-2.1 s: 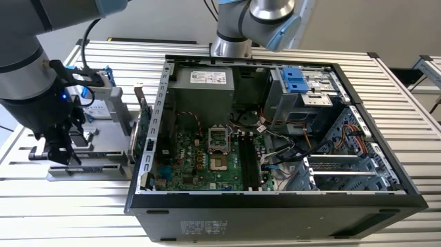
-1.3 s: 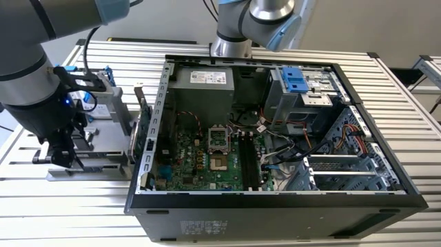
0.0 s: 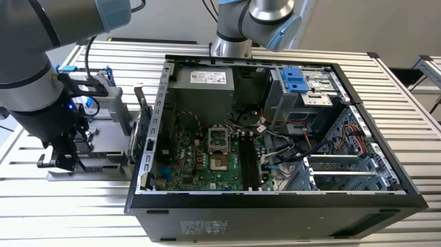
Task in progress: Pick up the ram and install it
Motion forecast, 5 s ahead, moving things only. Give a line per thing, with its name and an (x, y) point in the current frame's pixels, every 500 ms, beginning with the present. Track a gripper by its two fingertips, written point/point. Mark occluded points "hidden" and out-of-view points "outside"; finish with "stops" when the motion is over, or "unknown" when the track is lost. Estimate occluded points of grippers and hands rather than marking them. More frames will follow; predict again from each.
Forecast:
gripper: (88, 140)/(75, 178) (88, 142)/(76, 179) (89, 143)/(77, 180) (90, 145)/(79, 181) (91, 146)/(80, 183) (92, 148)/(81, 184) (93, 149)/(82, 185) (94, 151)/(83, 187) (94, 151)/(83, 187) (91, 171)/(91, 171) (91, 171)/(91, 171)

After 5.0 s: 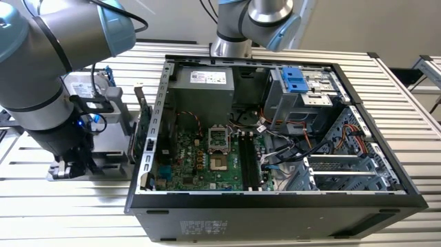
RAM stick: (86, 171) (86, 171) (86, 171) (85, 170) (85, 169) (84, 168) (83, 167) (82, 166) (81, 165) stops
gripper: (91, 171)/(91, 171) (91, 171)/(91, 171) (91, 171)/(91, 171) (91, 170)/(91, 170) (90, 169)/(90, 169) (89, 168)/(89, 168) (88, 167)/(88, 167) (88, 167)/(88, 167) (87, 166)/(87, 166) stops

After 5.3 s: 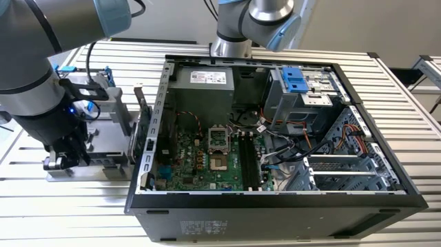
RAM stick: (79, 163) (78, 162) (77, 161) (77, 160) (76, 160) (75, 159) (74, 158) (74, 157) (73, 155) (72, 154) (70, 152)
gripper: (85, 163)/(85, 163) (85, 162)/(85, 162) (84, 162)/(84, 162) (84, 162)/(84, 162) (84, 161)/(84, 161) (83, 160)/(83, 160) (82, 159)/(82, 159) (81, 157)/(81, 157) (80, 156)/(80, 156) stops

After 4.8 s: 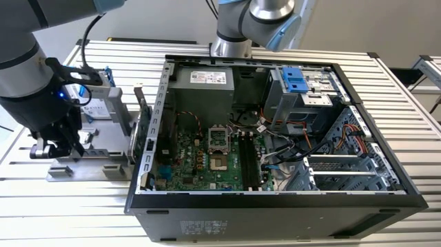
RAM stick: (71, 153) (70, 151) (68, 150) (67, 148) (66, 147) (65, 145) (64, 143) (63, 142) (61, 140) (60, 138) (59, 136)
gripper: (79, 154)/(79, 154) (77, 152)/(77, 152) (76, 151)/(76, 151) (75, 149)/(75, 149) (74, 147)/(74, 147) (72, 146)/(72, 146) (71, 144)/(71, 144) (70, 142)/(70, 142) (68, 140)/(68, 140) (67, 139)/(67, 139) (66, 137)/(66, 137)

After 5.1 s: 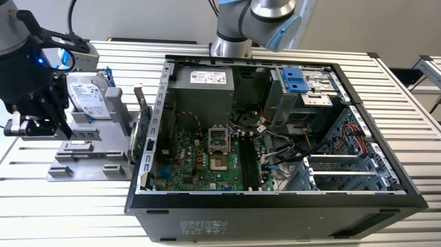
RAM stick: (59, 136) (57, 134) (56, 132) (54, 130) (53, 129) (51, 127) (50, 124) (48, 122) (46, 120) (44, 118) (43, 116)
gripper: (66, 137)/(66, 137) (65, 135)/(65, 135) (63, 134)/(63, 134) (62, 131)/(62, 131) (60, 129)/(60, 129) (59, 127)/(59, 127) (57, 125)/(57, 125) (55, 123)/(55, 123) (54, 120)/(54, 120) (52, 118)/(52, 118) (51, 117)/(51, 117)

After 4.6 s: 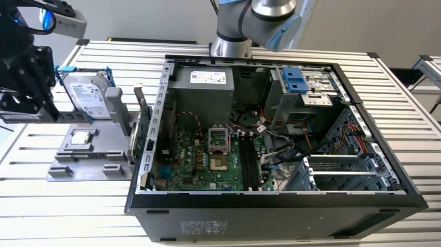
RAM stick: (44, 118) (43, 116) (41, 114) (40, 113) (41, 112) (41, 112) (42, 112) (46, 112) (51, 112) (58, 112) (64, 112)
gripper: (52, 118)/(52, 118) (51, 117)/(51, 117) (49, 115)/(49, 115) (48, 113)/(48, 113) (48, 113)/(48, 113) (48, 112)/(48, 112) (51, 112)/(51, 112) (55, 112)/(55, 112) (60, 112)/(60, 112) (66, 113)/(66, 113) (72, 113)/(72, 113)

